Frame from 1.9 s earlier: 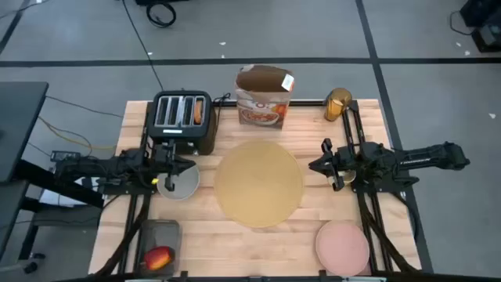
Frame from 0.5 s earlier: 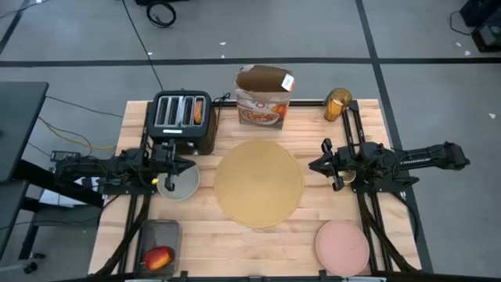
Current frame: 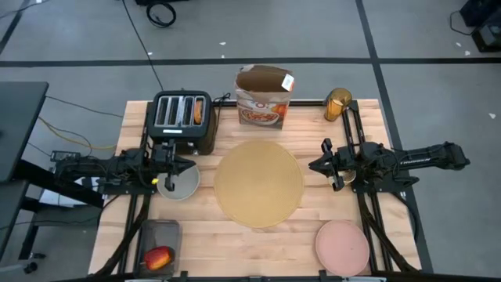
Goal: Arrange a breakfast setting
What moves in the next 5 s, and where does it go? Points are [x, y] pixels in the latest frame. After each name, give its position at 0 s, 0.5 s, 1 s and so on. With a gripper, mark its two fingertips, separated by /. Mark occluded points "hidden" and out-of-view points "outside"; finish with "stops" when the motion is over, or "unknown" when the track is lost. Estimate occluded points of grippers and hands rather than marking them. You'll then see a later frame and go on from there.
gray bowl: [179, 180] [179, 180] [179, 180] [179, 180] [179, 180] [179, 180] [179, 180] [179, 180] [177, 180] [170, 181] [200, 177]
robot's left gripper: [197, 163]/[197, 164] [197, 163]/[196, 164] [197, 163]/[197, 164] [176, 140]/[176, 141] [208, 157]/[208, 157] [196, 192]/[198, 192] [189, 193]/[197, 198] [192, 188]/[199, 193] [191, 187]/[199, 191] [188, 190]/[189, 190] [206, 195]/[206, 195]
robot's right gripper: [307, 166]/[307, 164] [307, 165]/[307, 163] [306, 160]/[306, 157] [306, 160]/[306, 158] [306, 160]/[306, 157] [307, 159]/[306, 157] [314, 151]/[313, 149] [319, 147]/[318, 145] [316, 149]/[315, 148] [317, 152]/[316, 150] [309, 150]/[308, 148]

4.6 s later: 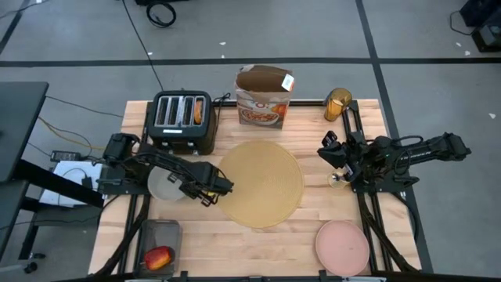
gray bowl: [169, 181] [207, 176] [246, 171] [257, 172] stops
robot's left gripper: [186, 193]/[186, 193] [210, 197]/[210, 197] [234, 188]/[233, 189] [243, 186]/[243, 187] [243, 187]/[243, 188] [248, 186]/[246, 189] [240, 181]/[237, 186] [228, 160]/[229, 167] [229, 149]/[230, 157] [234, 113]/[237, 119] [240, 103]/[244, 108]
robot's right gripper: [317, 152]/[315, 150] [306, 151]/[305, 150] [301, 158]/[301, 158] [296, 180]/[296, 180] [291, 189]/[291, 189] [290, 190]/[290, 190] [289, 187]/[289, 181] [285, 131]/[290, 114] [296, 101]/[304, 83] [290, 104]/[295, 87] [276, 101]/[278, 86]

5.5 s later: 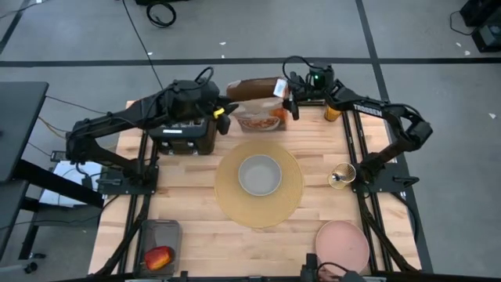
orange and white cereal box: [259, 106] [259, 112] [257, 114] [257, 114] [258, 110] [258, 81] [250, 59] [251, 58] stops
robot's left gripper: [235, 100]/[239, 105] [250, 104]/[255, 114] [244, 100]/[248, 110] [249, 111]/[251, 118] [248, 110]/[248, 110] [246, 87]/[246, 87] [234, 69]/[234, 69] [229, 65]/[230, 65] stops
robot's right gripper: [271, 102]/[271, 94] [266, 110]/[266, 105] [266, 113]/[266, 107] [266, 112]/[266, 107] [268, 108]/[269, 96] [289, 95]/[293, 76] [294, 110]/[295, 94] [289, 98]/[290, 80] [284, 97]/[281, 77] [287, 93]/[282, 73] [288, 87]/[283, 65]

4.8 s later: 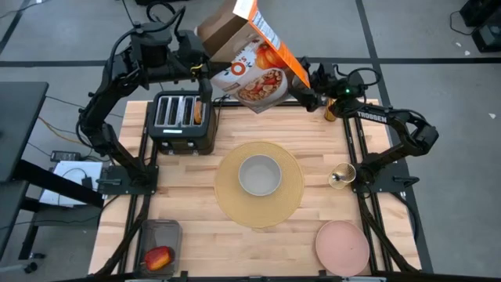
orange and white cereal box: [253, 56] [252, 53] [259, 69] [269, 86] [287, 106] [295, 122] [299, 125] [305, 135] [303, 148] [297, 152] [294, 152]
robot's left gripper: [230, 63]/[230, 63] [229, 62]/[230, 63] [218, 48]/[222, 59] [192, 38]/[194, 53] [201, 41]/[204, 56] [208, 44]/[212, 58] [212, 47]/[215, 62] [216, 51]/[219, 66] [227, 65]/[229, 80] [226, 71]/[228, 85] [224, 88]/[226, 102]
robot's right gripper: [288, 87]/[283, 67] [286, 83]/[283, 66] [292, 83]/[289, 66] [312, 98]/[306, 80] [329, 115]/[322, 98] [333, 131]/[326, 116] [337, 132]/[331, 117] [340, 144]/[336, 128] [334, 151]/[328, 135] [328, 151]/[323, 135] [323, 153]/[317, 137]

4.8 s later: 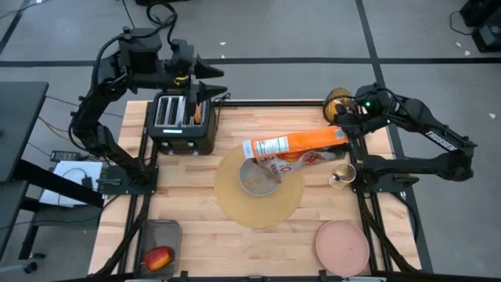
orange and white cereal box: [295, 152] [293, 152] [290, 152] [290, 154] [294, 154] [292, 152] [290, 152] [294, 154] [289, 156] [285, 157] [284, 157]
robot's left gripper: [225, 76]/[227, 91] [211, 106]/[214, 118] [197, 118]/[201, 130] [192, 122]/[199, 133] [205, 155]/[212, 164] [223, 173]/[228, 183] [238, 180]/[243, 190] [245, 174]/[250, 184] stops
robot's right gripper: [326, 152]/[320, 135] [320, 153]/[315, 137] [321, 152]/[316, 136] [322, 155]/[316, 138] [326, 155]/[320, 139] [323, 154]/[318, 137] [322, 155]/[318, 139] [325, 156]/[320, 140] [327, 159]/[321, 143] [315, 158]/[310, 142] [315, 157]/[310, 141]

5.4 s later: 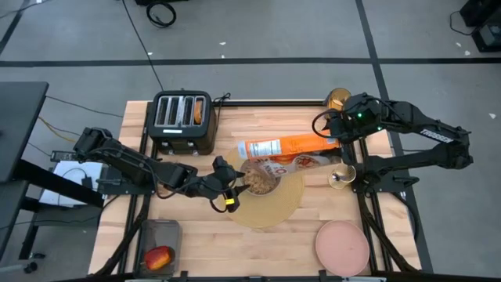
orange and white cereal box: [288, 154] [287, 152] [292, 152] [299, 149] [302, 141] [303, 130] [300, 114] [286, 109] [257, 93] [254, 100] [253, 101]
robot's left gripper: [246, 175]/[250, 185] [246, 174]/[251, 184] [249, 173]/[253, 184] [256, 164]/[260, 175] [261, 157]/[264, 169] [266, 148]/[269, 159] [265, 134]/[266, 135] [255, 121]/[255, 121] [239, 106]/[239, 106] [244, 107]/[244, 107] [244, 102]/[244, 103]
robot's right gripper: [319, 155]/[315, 139] [317, 154]/[313, 138] [324, 155]/[319, 139] [332, 153]/[328, 136] [336, 150]/[331, 133] [340, 141]/[335, 123] [337, 130]/[333, 111] [324, 128]/[324, 104] [324, 124]/[327, 101] [311, 128]/[312, 107] [293, 132]/[293, 111]

